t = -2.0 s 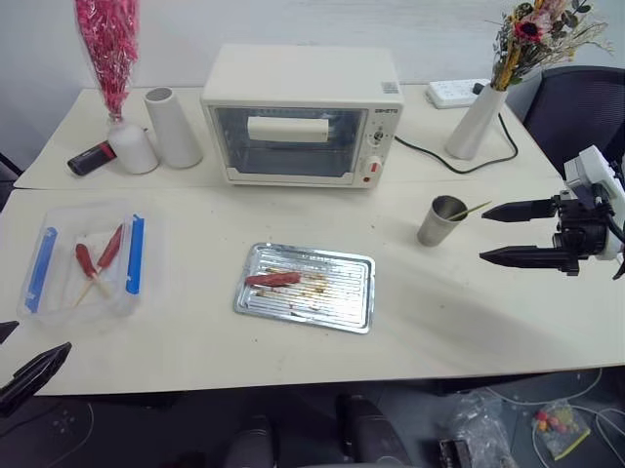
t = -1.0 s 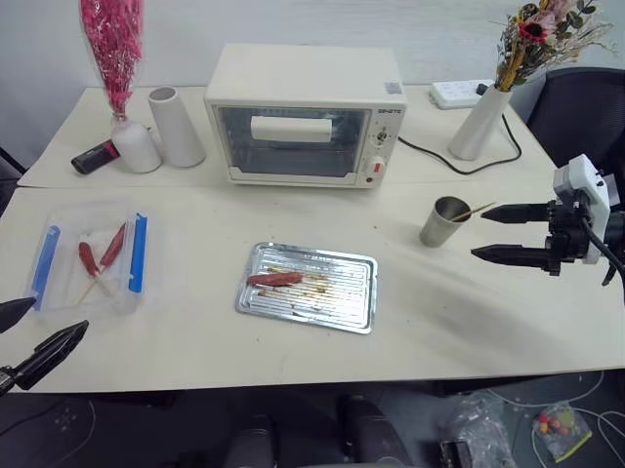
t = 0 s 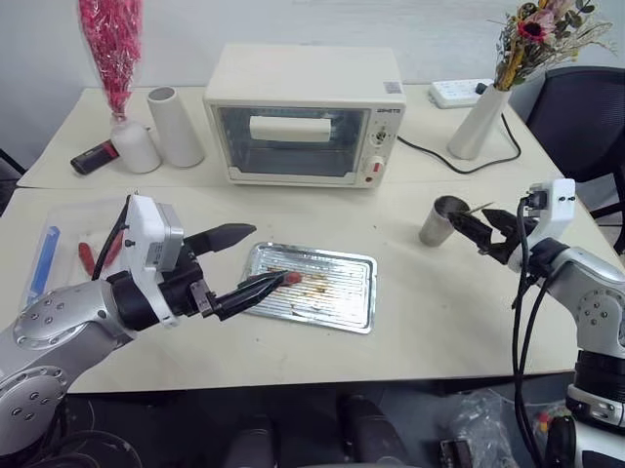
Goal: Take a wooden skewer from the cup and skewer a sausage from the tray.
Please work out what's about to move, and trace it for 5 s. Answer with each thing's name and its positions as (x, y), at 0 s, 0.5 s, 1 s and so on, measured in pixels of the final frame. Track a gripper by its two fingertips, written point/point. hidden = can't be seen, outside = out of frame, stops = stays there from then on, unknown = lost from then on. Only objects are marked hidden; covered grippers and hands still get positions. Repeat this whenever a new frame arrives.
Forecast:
wooden skewer: (461, 214) (463, 214) (464, 209) (444, 196) (381, 205) (331, 214) (314, 195) (313, 197) (319, 197) (321, 197) (325, 195)
left gripper: (257, 228)/(290, 272) (260, 221)/(293, 265) (260, 215)/(292, 258) (274, 218)/(303, 264) (290, 209)/(315, 261) (297, 202)/(320, 256) (291, 193)/(316, 236) (294, 193)/(312, 224) (299, 201)/(311, 227) (301, 206)/(308, 215) (298, 207)/(304, 214)
right gripper: (481, 211)/(448, 215) (463, 200)/(460, 206) (465, 185)/(465, 192) (456, 161)/(458, 170) (395, 160)/(399, 168) (342, 166)/(348, 174) (338, 144)/(345, 156) (338, 146)/(344, 157) (344, 144)/(350, 156) (346, 143)/(352, 156) (352, 131)/(348, 155)

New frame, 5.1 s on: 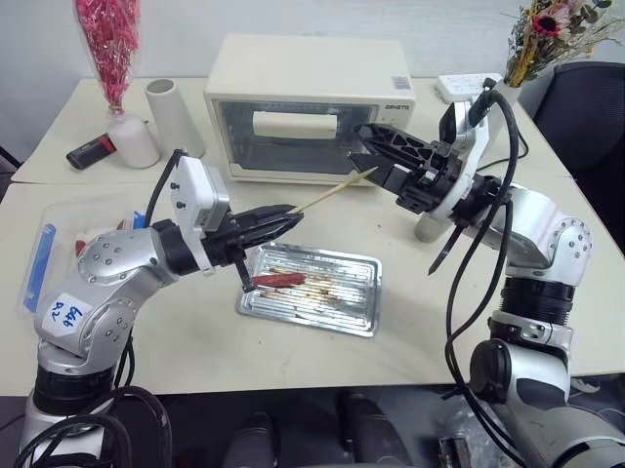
wooden skewer: (326, 195) (236, 221) (211, 226) (198, 226) (186, 227) (209, 230) (221, 222) (226, 216) (233, 231) (245, 260) (253, 278)
red sausage: (276, 280) (276, 280) (273, 281) (269, 282) (265, 284) (286, 280) (298, 273) (294, 276) (303, 281) (325, 283) (348, 269)
left gripper: (297, 208)/(304, 214) (212, 235)/(218, 242) (187, 241)/(193, 248) (174, 244)/(180, 250) (161, 247)/(167, 253) (183, 246)/(189, 253) (197, 234)/(203, 241) (200, 230)/(206, 237) (206, 241)/(211, 250) (217, 265)/(222, 275) (225, 279)/(228, 288)
right gripper: (353, 129)/(348, 155) (346, 176)/(345, 182) (324, 222)/(308, 239) (292, 250)/(282, 265) (260, 279)/(256, 292) (278, 271)/(277, 284) (291, 258)/(289, 272) (287, 264)/(284, 278) (295, 273)/(292, 287) (317, 277)/(316, 291) (342, 264)/(341, 278)

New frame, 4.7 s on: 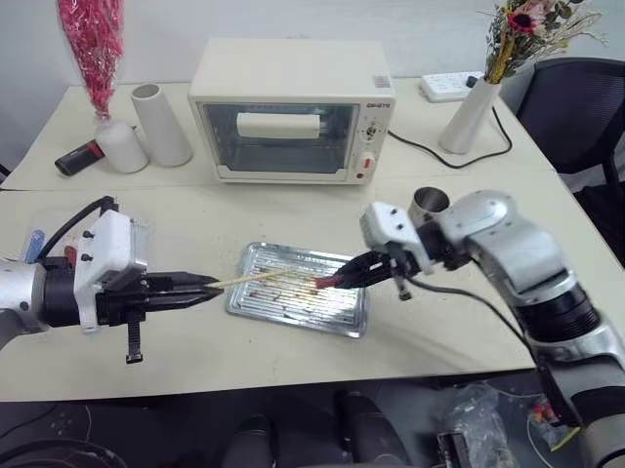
wooden skewer: (242, 280) (260, 277) (261, 276) (262, 273) (261, 269) (260, 266) (260, 266) (260, 266) (265, 264) (273, 261) (260, 256)
red sausage: (341, 279) (353, 263) (344, 260) (340, 258) (339, 259) (338, 259) (337, 257) (336, 255) (334, 253) (330, 252) (305, 246)
left gripper: (220, 280)/(224, 290) (228, 278)/(231, 288) (230, 276)/(233, 286) (230, 272)/(233, 282) (229, 268)/(232, 278) (228, 266)/(230, 276) (228, 266)/(230, 276) (228, 266)/(230, 276) (233, 264)/(236, 274) (242, 260)/(245, 270) (231, 258)/(235, 267)
right gripper: (334, 273)/(334, 287) (348, 257)/(346, 272) (337, 255)/(337, 270) (333, 252)/(332, 268) (332, 253)/(332, 268) (332, 253)/(332, 268) (331, 250)/(330, 266) (331, 248)/(329, 264) (329, 247)/(327, 263) (325, 245)/(323, 261) (316, 238)/(317, 257)

